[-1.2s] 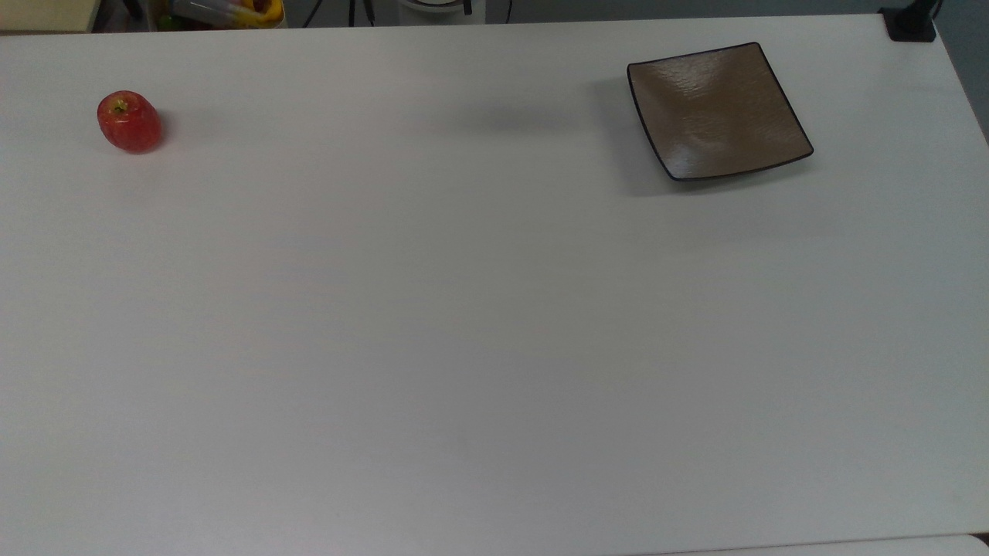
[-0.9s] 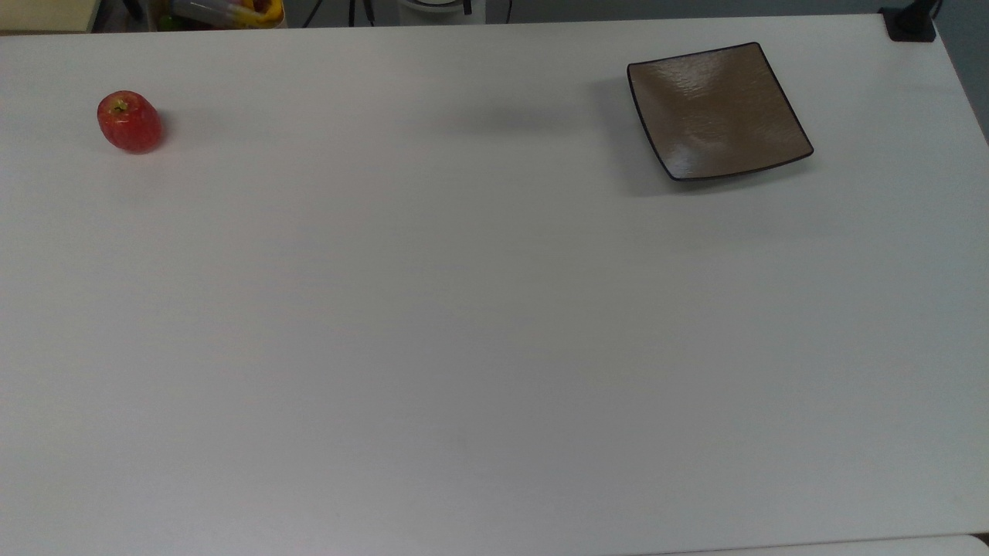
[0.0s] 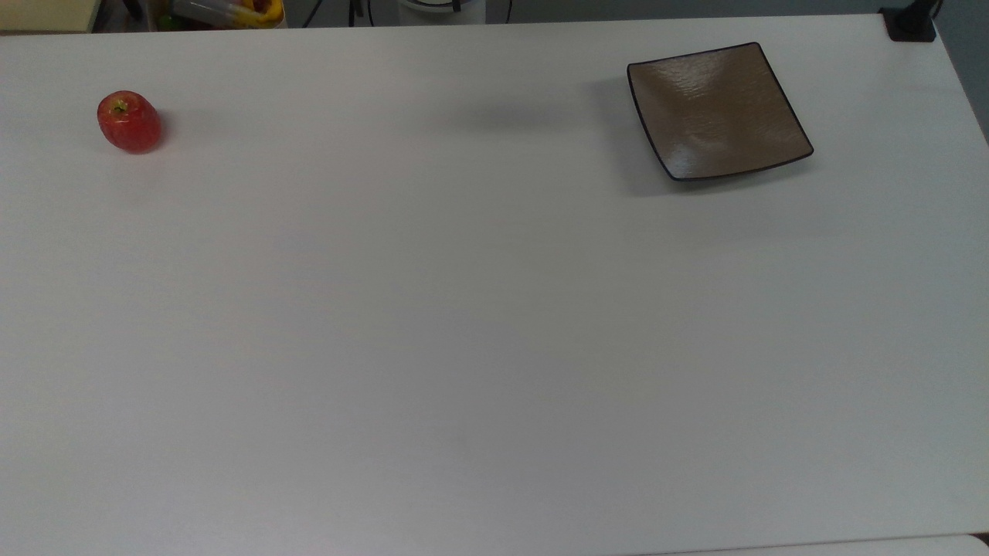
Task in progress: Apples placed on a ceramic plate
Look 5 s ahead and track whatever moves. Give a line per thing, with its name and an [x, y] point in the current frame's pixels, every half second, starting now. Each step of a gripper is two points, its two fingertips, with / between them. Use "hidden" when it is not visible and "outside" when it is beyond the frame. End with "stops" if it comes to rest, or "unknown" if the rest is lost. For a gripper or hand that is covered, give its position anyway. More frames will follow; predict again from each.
red apple: [130, 122] [130, 122] [130, 122] [130, 122] [130, 122] [130, 122] [130, 122] [131, 122] [131, 121] [133, 102] [165, 51]
gripper: [363, 7]/[450, 2] [356, 6]/[442, 1] outside outside [86, 60]/[160, 58] [89, 97]/[159, 96] [89, 118]/[156, 117] [93, 121]/[160, 120] [108, 125]/[160, 123] [107, 117]/[161, 114] [129, 54]/[191, 46]

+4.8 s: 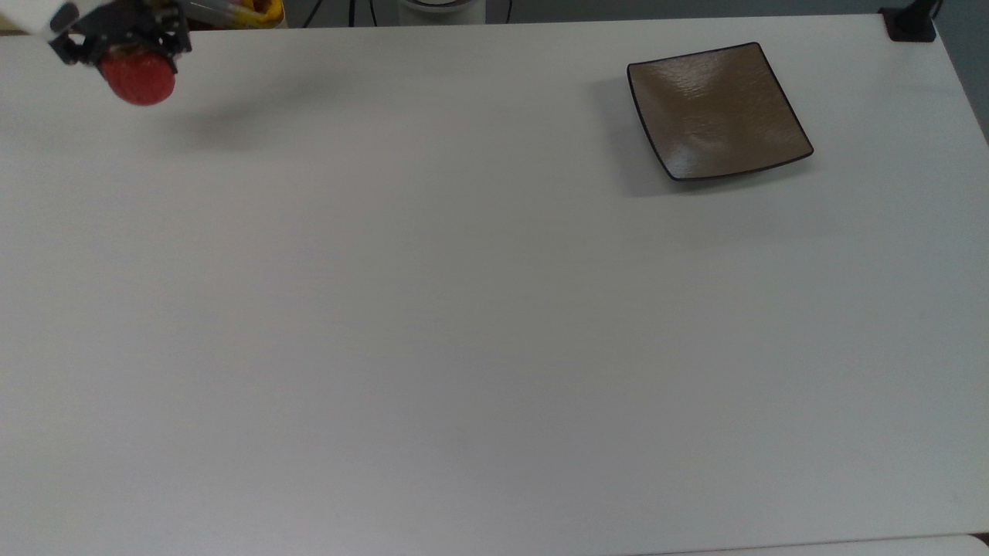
red apple: [138, 71] [228, 6] hidden [573, 0] [691, 30] [729, 89] [726, 107] [721, 112] stops
gripper: [111, 76]/[171, 71] [197, 10]/outside outside outside [670, 40]/[719, 20] [702, 103]/[745, 86] [698, 117]/[738, 101] [691, 121]/[741, 101] [700, 111]/[752, 92] [702, 27]/[766, 13] outside

